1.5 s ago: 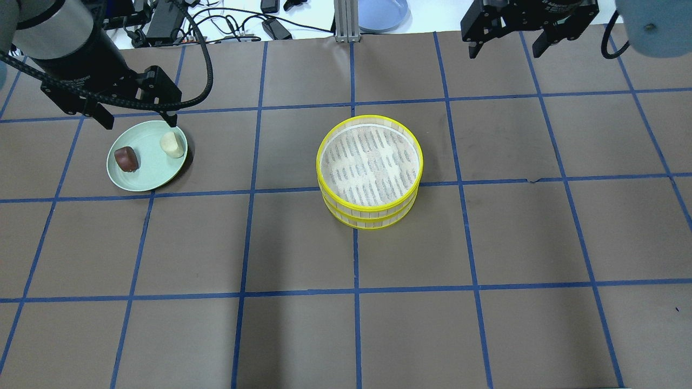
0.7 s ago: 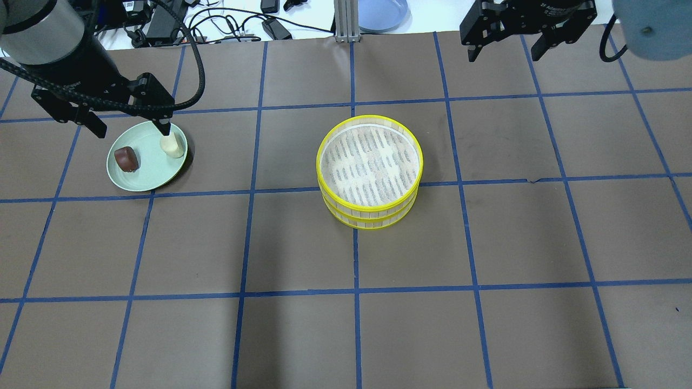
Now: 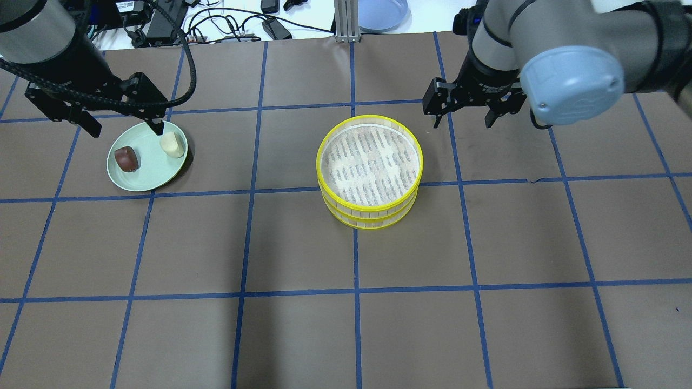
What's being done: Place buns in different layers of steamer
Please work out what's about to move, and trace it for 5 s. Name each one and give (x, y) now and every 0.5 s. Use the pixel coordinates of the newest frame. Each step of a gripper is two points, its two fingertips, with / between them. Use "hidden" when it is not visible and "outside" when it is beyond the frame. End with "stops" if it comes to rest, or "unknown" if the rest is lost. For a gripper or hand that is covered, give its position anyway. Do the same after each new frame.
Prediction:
yellow-rimmed steamer layer: (370, 166) (370, 165) (370, 164) (369, 151) (421, 128) (529, 118) (552, 128) (572, 139) (576, 143) stops
white bun: (171, 144) (171, 144) (171, 144) (171, 144) (171, 144) (171, 144) (171, 145) (171, 146) (168, 148) (180, 118) (252, 110)
robot's left gripper: (103, 133)/(161, 131) (94, 134)/(152, 132) (105, 133)/(156, 129) (123, 129)/(166, 120) (136, 134)/(173, 122) (145, 150)/(180, 137) (150, 154)/(180, 142) (154, 153)/(180, 142) (163, 145)/(169, 142) (168, 115)/(172, 114) (247, 99)/(250, 98)
robot's right gripper: (438, 122)/(486, 122) (410, 153)/(449, 153) (416, 162)/(431, 163) (423, 147)/(427, 147) (481, 121)/(485, 121) (592, 111)/(596, 110) (637, 125)/(641, 125) (637, 131)/(642, 130) stops

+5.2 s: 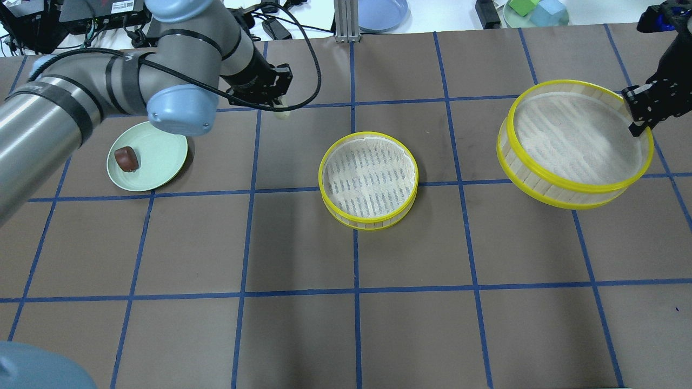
yellow-rimmed steamer layer: (575, 144) (575, 144) (574, 144) (571, 143) (564, 140) (558, 137) (431, 135) (368, 147) (369, 159) (370, 164) (370, 167)
white bun: (281, 109) (324, 138) (352, 159) (356, 162) (380, 169) (403, 175) hidden hidden hidden hidden hidden
robot's left gripper: (275, 105)/(278, 104) (341, 137)/(344, 136) (354, 157)/(360, 156) (332, 157)/(369, 152) (332, 156)/(373, 150) (275, 136)/(317, 132) (156, 131)/(198, 124) (111, 149)/(151, 138) (118, 160)/(154, 146) (114, 160)/(149, 148) (106, 157)/(143, 145)
robot's right gripper: (635, 132)/(639, 132) (635, 132)/(639, 132) (632, 132)/(637, 131) (631, 132)/(635, 131) (625, 128)/(630, 127) (584, 120)/(589, 120) (477, 126)/(481, 125) (421, 142)/(425, 142) (422, 154)/(426, 154) (422, 159)/(425, 159) (421, 161)/(425, 160)

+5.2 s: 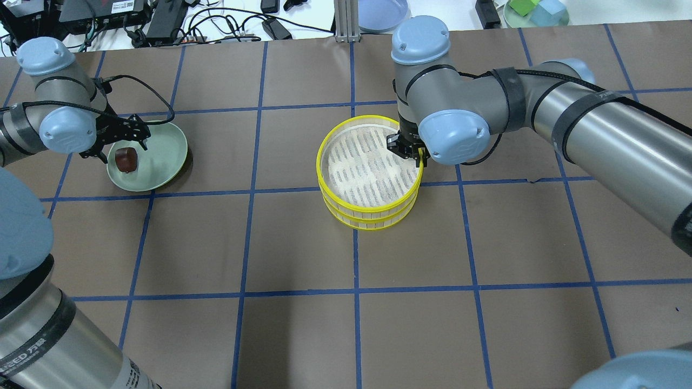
brown bun: (126, 159) (139, 148) (151, 136) (188, 127) (253, 119) (317, 111) (369, 145) (389, 157) (403, 166) stops
robot's left gripper: (108, 159)/(144, 147) (118, 162)/(145, 153) (133, 147)/(140, 145) (179, 113)/(182, 112) (252, 98)/(255, 95) (331, 115)/(335, 112) (360, 146)/(370, 138) (351, 157)/(383, 131) (344, 147)/(379, 119) (262, 114)/(304, 99) (168, 107)/(218, 101)
robot's right gripper: (421, 161)/(426, 161) (413, 150)/(435, 148) (415, 121)/(468, 117) (439, 104)/(496, 98) (476, 79)/(533, 75) (478, 76)/(535, 71) (478, 69)/(535, 65) stops

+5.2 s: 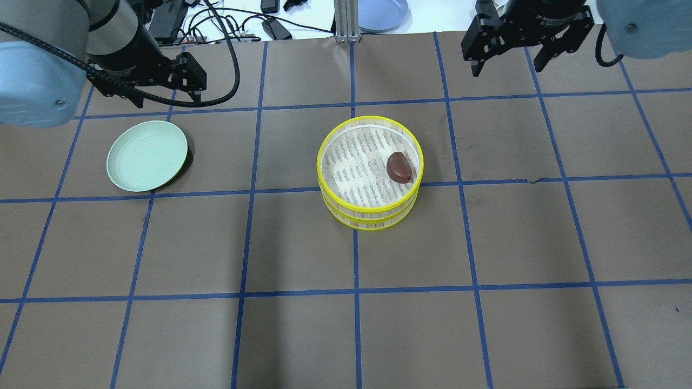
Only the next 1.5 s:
robot's left gripper: (147, 104)/(199, 101) (120, 109)/(176, 111) (133, 115)/(189, 114) (137, 123)/(193, 122)

